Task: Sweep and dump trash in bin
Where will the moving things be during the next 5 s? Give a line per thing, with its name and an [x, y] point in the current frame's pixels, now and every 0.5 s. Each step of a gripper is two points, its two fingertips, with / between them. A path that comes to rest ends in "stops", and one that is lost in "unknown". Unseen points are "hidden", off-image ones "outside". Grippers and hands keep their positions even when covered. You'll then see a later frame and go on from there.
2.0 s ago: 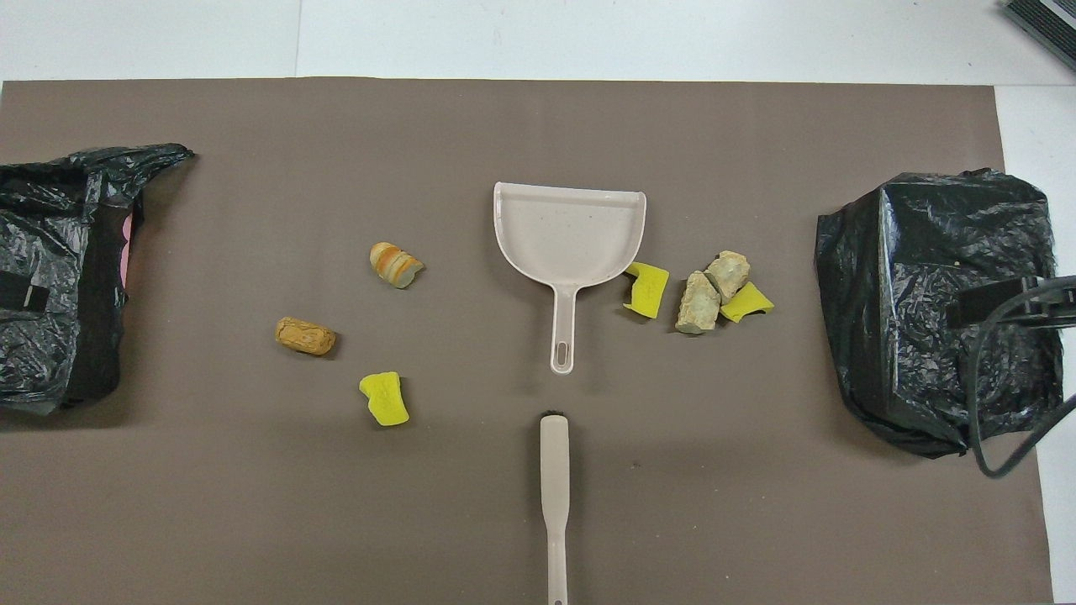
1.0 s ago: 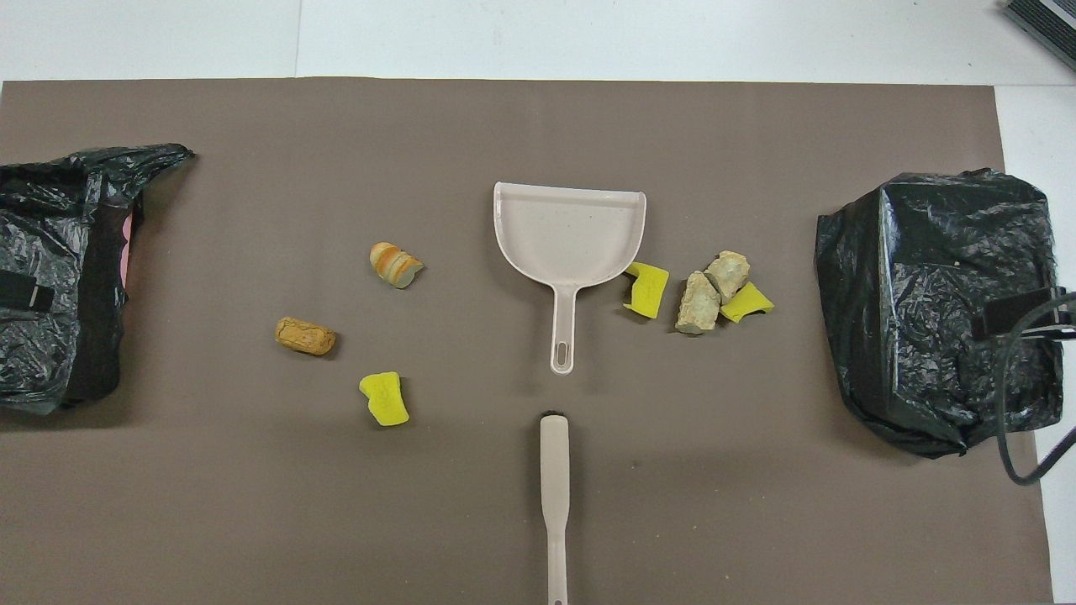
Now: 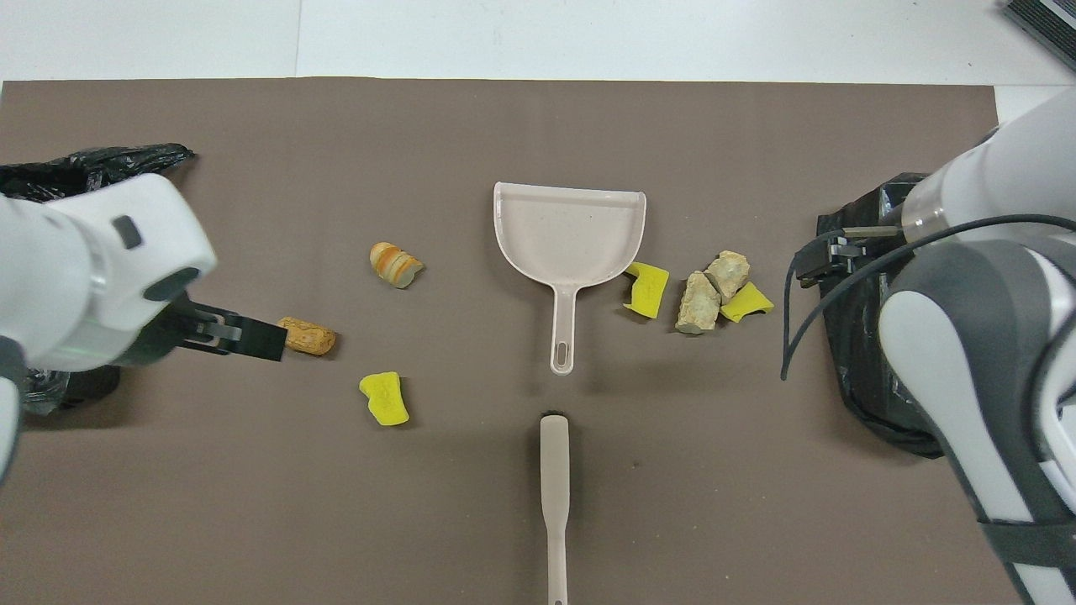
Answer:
beige dustpan: [568, 247] [568, 247] [568, 247] [568, 247] [568, 247] [568, 247] [572, 239] [580, 221] [602, 242] [581, 333] [576, 359]
beige hand brush: [555, 509] [555, 509] [555, 509] [555, 509] [555, 509] [555, 509] [517, 492] [437, 454] [328, 395] [256, 395] [268, 404]
robot's left gripper: [284, 346]/[193, 329] [469, 445]/[387, 435] [555, 518]/[481, 511] [590, 552]/[521, 546] [586, 550]/[522, 547] [567, 556]/[532, 555] [538, 565]/[519, 565] [458, 491]/[439, 496] [343, 419]/[325, 427] [271, 420]/[252, 429] [302, 432]/[283, 436]
robot's right gripper: [880, 277]/[800, 276] [753, 287]/[686, 277] [680, 306]/[616, 293] [625, 321]/[563, 312] [601, 330]/[540, 322] [601, 332]/[542, 325] [578, 333]/[556, 331] [613, 308]/[592, 310] [696, 320]/[681, 336] [689, 356]/[683, 377] [668, 386]/[663, 408]

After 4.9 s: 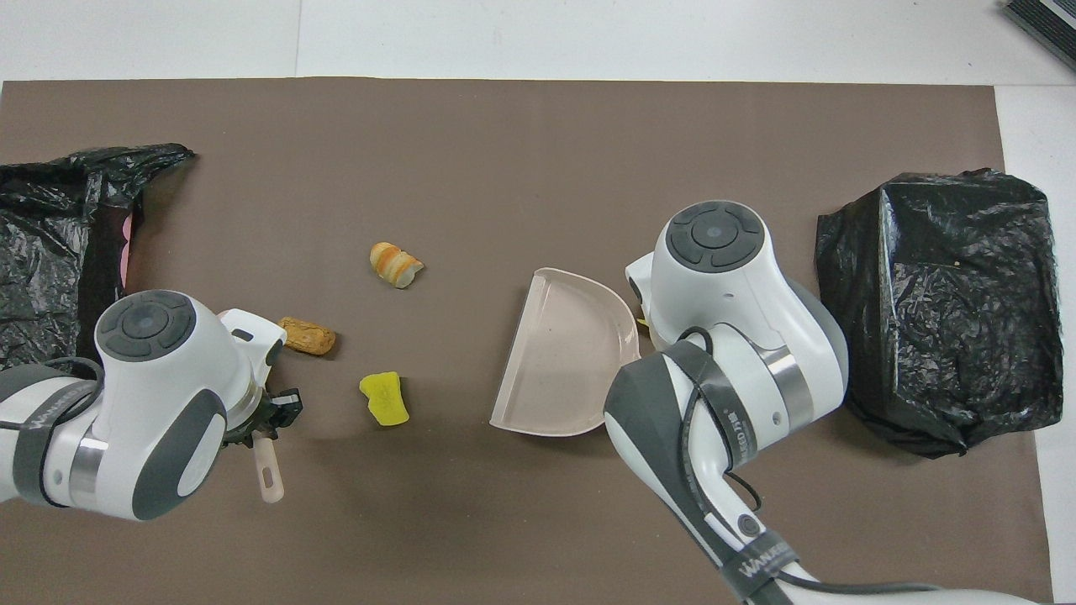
beige dustpan: [578, 355] [564, 380] [549, 392] [543, 395] stops
beige hand brush: [257, 405] [317, 402] [335, 405] [342, 414] [417, 430] [485, 443] [476, 427] [321, 286] [370, 321] [416, 361] [419, 386]
golden brown nugget: [304, 336] [357, 336] [388, 340] [397, 341] [456, 352] [538, 347] [545, 346] stops
orange-striped bread piece: [395, 264] [395, 264] [395, 264] [395, 264] [395, 264] [395, 264] [395, 264] [395, 264] [439, 307] [477, 345] [499, 367]
yellow sponge piece: [385, 398] [385, 398] [395, 402] [398, 403] [460, 424] [541, 424] stops
robot's left gripper: [288, 434]/[269, 439] [366, 432]/[347, 434] [354, 437]/[335, 440] [382, 442]/[364, 445] [466, 473]/[449, 472] [492, 467]/[474, 466] [379, 358]/[361, 356] [304, 316]/[287, 310] [360, 350]/[345, 341] [416, 423]/[402, 413] [429, 442]/[413, 433]
robot's right gripper: [671, 382]/[666, 403] [654, 409]/[648, 430] [644, 416]/[638, 437] [643, 416]/[638, 437] [643, 416]/[638, 437] [643, 416]/[638, 437] [643, 417]/[636, 438] [638, 424]/[629, 444] stops

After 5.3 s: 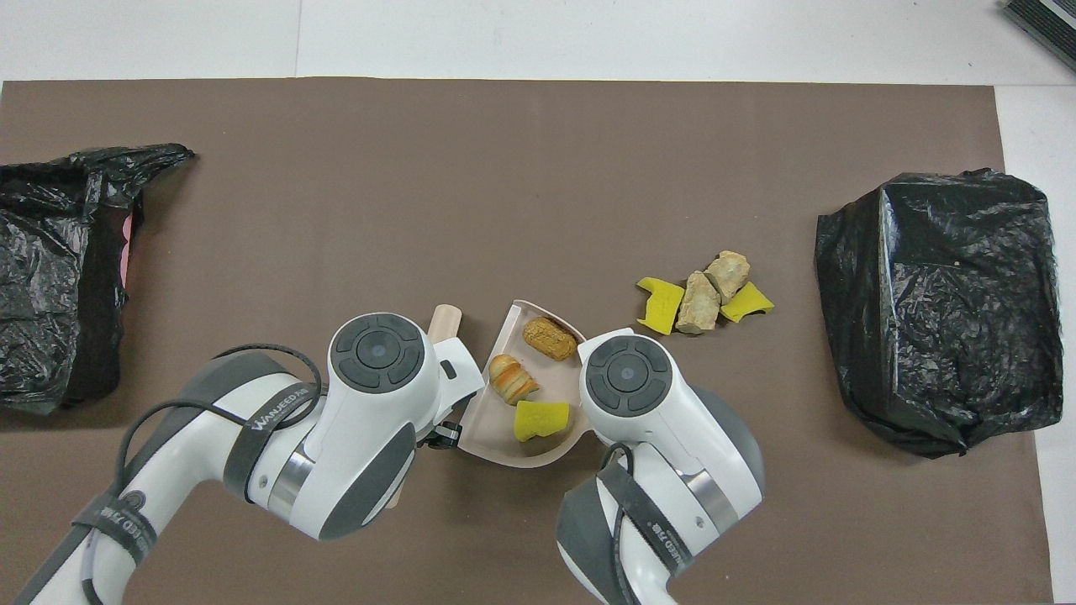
beige dustpan: [538, 390] [577, 368] [598, 359] [950, 300] [1071, 274] [1062, 301] [1057, 314] [1052, 306] [1050, 299] [1064, 304] [1073, 330]
beige hand brush: [419, 402] [423, 425] [431, 436] [482, 515] [489, 521] stops
golden brown nugget: [550, 339] [583, 314] [602, 306] [960, 240] [1059, 209] [1035, 249] [1016, 271] [975, 277] [939, 282] [921, 298] [916, 302]
orange-striped bread piece: [511, 378] [541, 356] [560, 348] [913, 294] [1027, 273] [1033, 305] [1033, 324] [997, 334] [955, 341] stops
yellow sponge piece: [541, 420] [571, 401] [590, 393] [955, 343] [1073, 313] [1074, 334] [1074, 344] [1062, 336] [1046, 327] [1009, 312] [990, 303]
robot's left gripper: [420, 436]/[402, 432] [436, 463]/[417, 463] [479, 532]/[460, 534] [501, 569]/[483, 570] [502, 573]/[482, 573] [521, 537]/[468, 538] [449, 378]/[377, 376] [291, 272]/[197, 266] [129, 266]/[22, 261] [101, 286]/outside [91, 292]/outside
robot's right gripper: [638, 424]/[629, 444] [688, 408]/[678, 429] [900, 360]/[892, 383] outside outside outside outside outside outside outside outside

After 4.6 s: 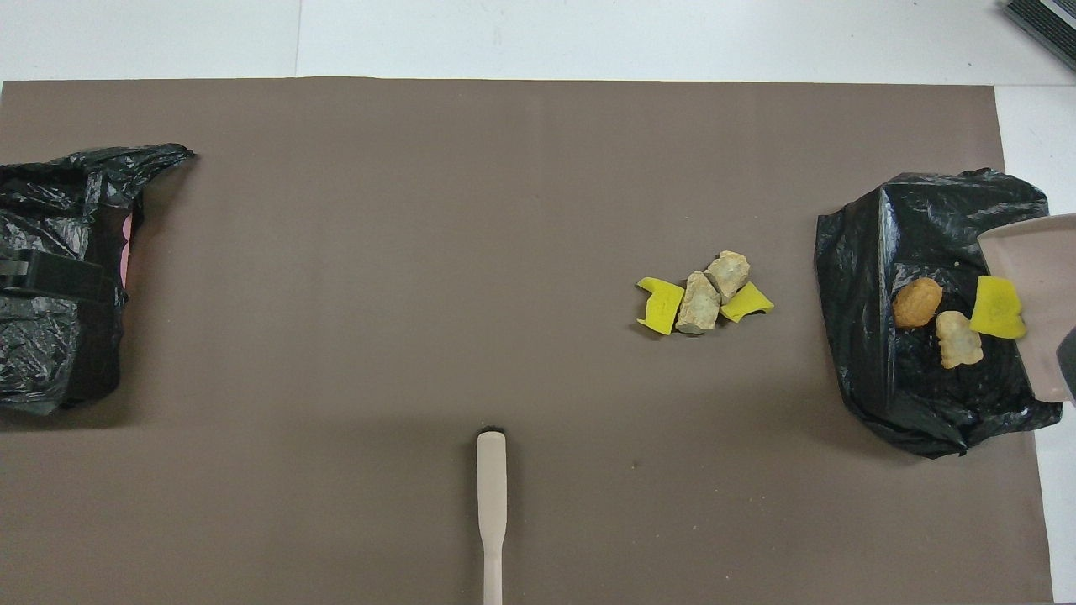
beige dustpan: [1068, 306] [1074, 336] [968, 312] [812, 271] [689, 249] [575, 233] [492, 227] [489, 239] stops
robot's left gripper: [98, 290]/outside [90, 292]/outside [89, 295]/outside [90, 298]/outside [91, 300]/outside [90, 305]/outside [90, 305]/outside [91, 305]/outside [91, 301]/outside [155, 267]/[62, 254] [307, 229]/[228, 219]
robot's right gripper: outside outside outside [944, 339]/[925, 362] [721, 337]/[696, 345] [581, 309]/[557, 311] [502, 320]/[479, 321] [505, 325]/[483, 326] [508, 327]/[482, 328] [549, 322]/[483, 323] [581, 403]/[505, 408]

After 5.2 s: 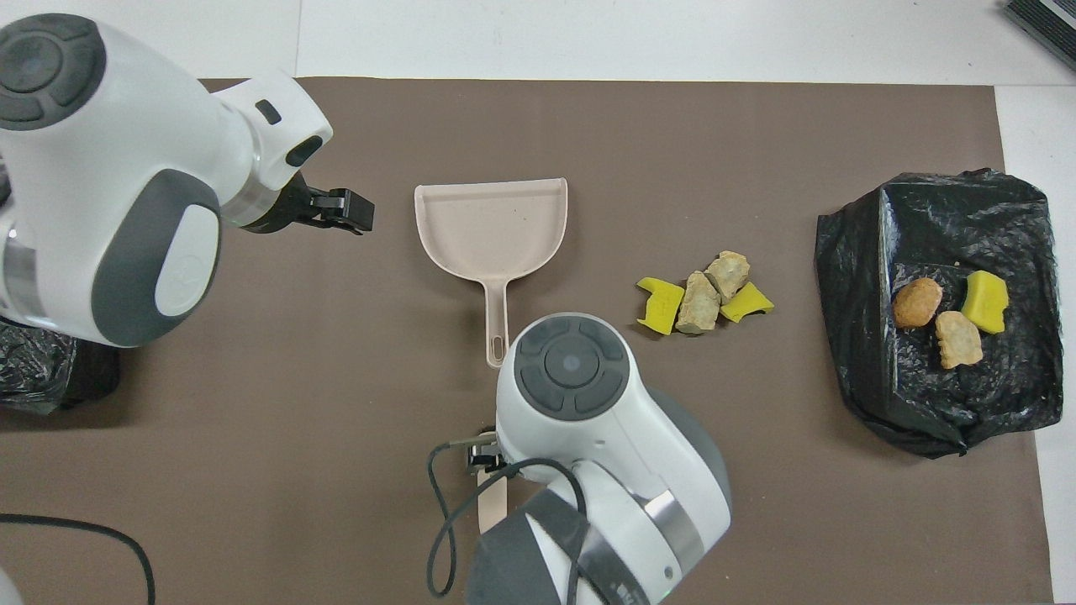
beige dustpan: [493, 244] [493, 244] [493, 244] [493, 244] [489, 240] [485, 231] [492, 229] [505, 256] [510, 266] [511, 297] [507, 329]
beige hand brush: [491, 521] [491, 521] [491, 521] [491, 521] [511, 522] [587, 494] [700, 420] [774, 333] [799, 314] [748, 331] [671, 357]
yellow sponge piece: [659, 304] [659, 304] [659, 304] [659, 304] [659, 304] [659, 304] [659, 304] [659, 304] [659, 304] [624, 314] [568, 326]
small yellow sponge piece: [746, 302] [746, 302] [746, 302] [746, 302] [746, 302] [746, 302] [746, 302] [746, 302] [746, 302] [707, 318] [643, 341]
pale bread piece: [698, 304] [698, 304] [698, 304] [698, 304] [698, 304] [698, 304] [698, 304] [698, 304] [698, 304] [661, 315] [602, 332]
pale bread piece: [726, 274] [726, 274] [726, 274] [726, 274] [726, 274] [726, 274] [726, 274] [726, 274] [726, 274] [691, 287] [634, 305]
robot's left gripper: [367, 224]/[290, 218] [479, 250]/[410, 249] [512, 289]/[448, 289] [516, 299]/[462, 301] [499, 305]/[478, 306] [481, 289]/[460, 287] [460, 296]/[440, 288] [445, 307]/[432, 291] [448, 329]/[440, 310] [439, 357]/[433, 336] [436, 373]/[429, 353]
robot's right gripper: [570, 468]/[496, 475] [541, 551]/[473, 555] [527, 581]/[461, 580] [504, 583]/[484, 583] [511, 583]/[493, 582] [591, 573]/[572, 571] [715, 475]/[695, 475] [803, 370]/[784, 374] [818, 348]/[800, 353] [742, 375]/[725, 379] [642, 413]/[626, 415]

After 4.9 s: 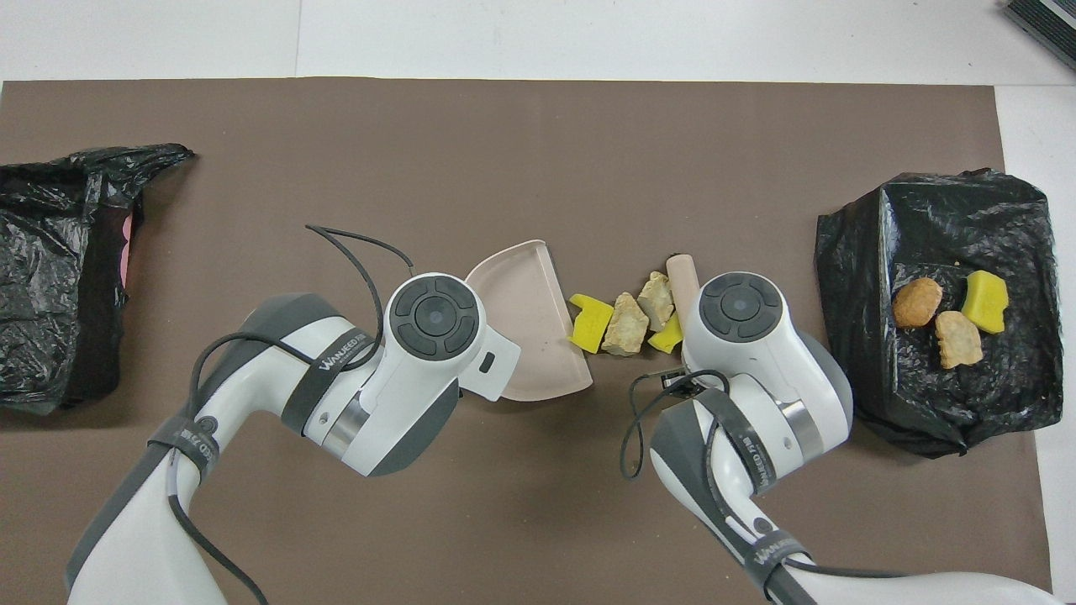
beige dustpan: [511, 326] [487, 340] [484, 341] [470, 331] [438, 306] [326, 276] [182, 260] [110, 257] [35, 265] hidden hidden
beige hand brush: [696, 350] [565, 389] [562, 385] [637, 418] [573, 478] [556, 505] [563, 518] stops
yellow sponge piece: [590, 323] [474, 343] [469, 339] [444, 328] [409, 306] [295, 284] [149, 275] [94, 272] hidden hidden [0, 279]
small yellow sponge piece: [669, 333] [533, 378] [530, 373] [527, 371] [497, 349] [380, 328] [240, 309] [188, 304] hidden hidden [17, 344]
pale bread piece: [625, 326] [502, 358] [498, 355] [473, 346] [440, 322] [327, 299] [187, 286] [134, 282] hidden hidden [17, 297]
pale bread piece: [657, 299] [533, 332] [528, 328] [510, 324] [480, 299] [368, 273] [226, 255] [173, 250] hidden hidden [57, 292]
robot's left gripper: [437, 371]/[431, 350] [430, 374]/[424, 354] [409, 362]/[405, 341] [390, 348]/[388, 328] [353, 324]/[350, 302] [231, 307]/[228, 284] [46, 305]/[40, 281] outside outside outside outside
robot's right gripper: [660, 408]/[643, 410] [575, 436]/[558, 436] [637, 428]/[618, 428] [662, 486]/[641, 487] [582, 531]/[563, 530] [569, 571]/[550, 571] [575, 577]/[557, 577] [588, 558]/[532, 558] [655, 436]/[586, 426] [728, 377]/[653, 360] [856, 321]/[769, 306]

